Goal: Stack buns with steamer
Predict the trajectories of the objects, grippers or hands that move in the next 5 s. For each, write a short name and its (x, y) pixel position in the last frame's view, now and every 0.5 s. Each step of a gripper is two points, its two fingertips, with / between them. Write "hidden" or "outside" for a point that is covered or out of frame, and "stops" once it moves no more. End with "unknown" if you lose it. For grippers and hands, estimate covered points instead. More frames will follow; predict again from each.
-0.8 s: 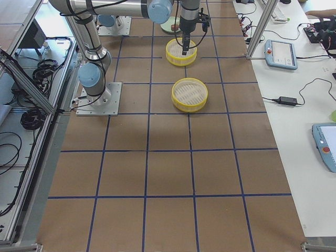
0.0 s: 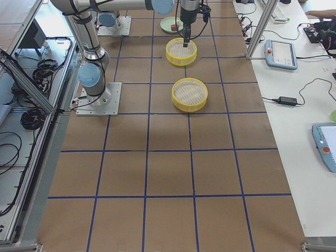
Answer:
yellow steamer tray: (190, 94) (190, 94) (190, 94) (190, 94) (190, 94) (190, 94) (190, 92) (190, 90) (188, 76) (186, 62) (184, 50)
white bun: hidden hidden hidden (179, 23) (179, 23) (181, 25) (184, 29) (187, 33) hidden hidden hidden
right gripper: (185, 47)/(186, 45) (188, 71)/(190, 68) (188, 87)/(191, 84) (189, 99)/(191, 96) (191, 109)/(192, 105) (192, 112)/(193, 108) (192, 108)/(193, 105) (193, 104)/(193, 102) (190, 90)/(191, 88) (188, 75)/(188, 73) (185, 62)/(186, 60)
left gripper: outside outside outside (179, 22)/(181, 19) (178, 22)/(180, 20) (180, 25)/(181, 23) (183, 29)/(184, 27) (187, 34)/(187, 31) (186, 32)/(187, 30) (186, 30)/(186, 28) (184, 28)/(185, 26)

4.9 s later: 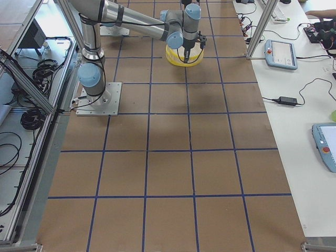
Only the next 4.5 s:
yellow steamer tray: (185, 50) (182, 46) stops
right gripper: (186, 62)/(186, 60) (181, 57)/(182, 55) (179, 54)/(179, 52) (180, 55)/(180, 53) (181, 56)/(181, 53) (181, 56)/(181, 53) (185, 56)/(185, 53) (186, 54)/(187, 51) (181, 45)/(182, 43) (176, 36)/(176, 34)
left gripper: (185, 28)/(186, 26) (179, 27)/(180, 25) (175, 26)/(175, 24) (174, 26)/(175, 24) (175, 25)/(176, 23) (177, 24)/(177, 22) (181, 30)/(181, 28) (184, 35)/(184, 33) outside outside

